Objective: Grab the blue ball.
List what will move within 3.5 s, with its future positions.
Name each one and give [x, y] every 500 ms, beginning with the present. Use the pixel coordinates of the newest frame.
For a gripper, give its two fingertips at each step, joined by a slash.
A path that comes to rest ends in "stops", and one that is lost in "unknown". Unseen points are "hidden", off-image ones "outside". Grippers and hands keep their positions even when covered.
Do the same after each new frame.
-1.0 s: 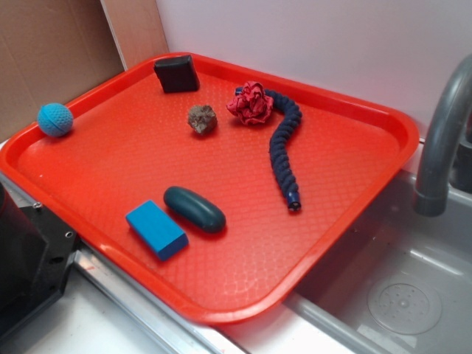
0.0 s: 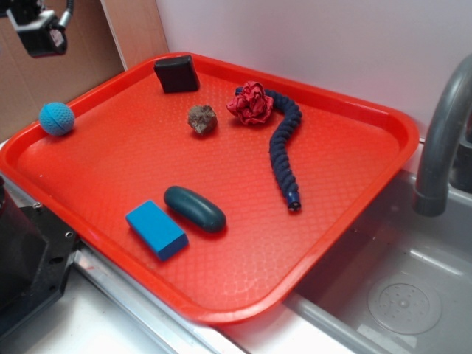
blue dimpled ball: [56, 119] [56, 119] [56, 119] [56, 119] [58, 118] [54, 109] [11, 78] [0, 66]
robot gripper: [0, 70]/[41, 54] [0, 78]/[31, 59] [3, 92]/[38, 71] [14, 116]/[68, 94] [31, 131]/[82, 113] [35, 121]/[75, 108] [0, 90]/[31, 80] [0, 74]/[12, 66]

